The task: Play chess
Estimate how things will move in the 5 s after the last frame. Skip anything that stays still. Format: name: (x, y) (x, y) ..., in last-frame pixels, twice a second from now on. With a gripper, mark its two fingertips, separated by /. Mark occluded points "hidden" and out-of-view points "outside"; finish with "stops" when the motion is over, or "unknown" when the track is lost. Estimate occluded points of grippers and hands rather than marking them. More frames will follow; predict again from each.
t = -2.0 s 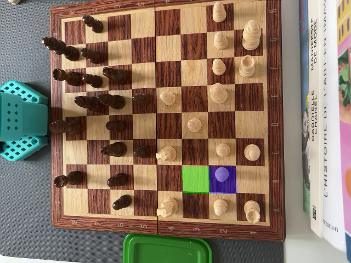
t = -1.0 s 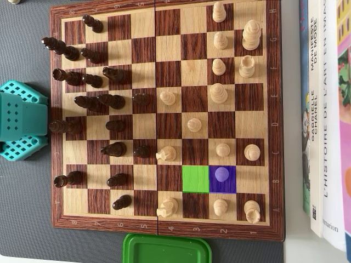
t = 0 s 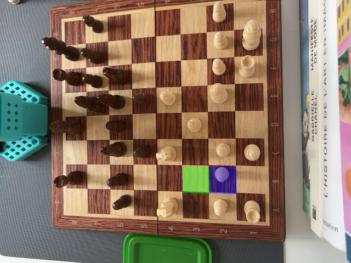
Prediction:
gripper: outside outside outside outside outside (47, 92)/(45, 112) (108, 108)/(107, 123) (134, 144)/(133, 157) (187, 155)/(186, 168) (217, 165)/(217, 177) (231, 170)/(232, 182)

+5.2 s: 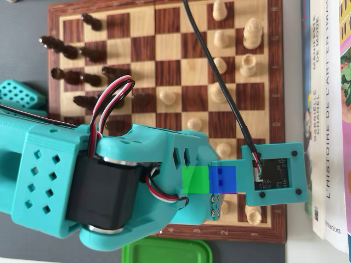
gripper: (231, 171)/(231, 183) (237, 173)/(237, 184) (237, 173)/(237, 184) (235, 172)/(235, 182) (238, 174)/(238, 185) (239, 174)/(240, 186) (239, 174)/(240, 185) (234, 173)/(234, 175) (236, 175)/(236, 177) (220, 172)/(221, 174) (205, 183)/(205, 186)

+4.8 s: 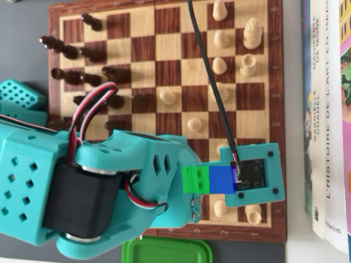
gripper: (209, 175)/(209, 177) (201, 185)/(201, 187) (206, 186)/(206, 188) (206, 185)/(206, 187) (206, 184)/(206, 186) (206, 179)/(206, 181) (206, 179)/(206, 181) (206, 179)/(206, 185) (206, 178)/(206, 187) (209, 174)/(209, 183) (211, 177)/(211, 186)

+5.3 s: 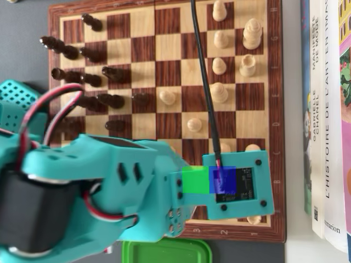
gripper: (202, 182)/(202, 192) (173, 194)/(172, 204) (169, 142)/(168, 153) (161, 102)/(160, 116) (35, 76)/(35, 96) outside outside outside outside outside outside

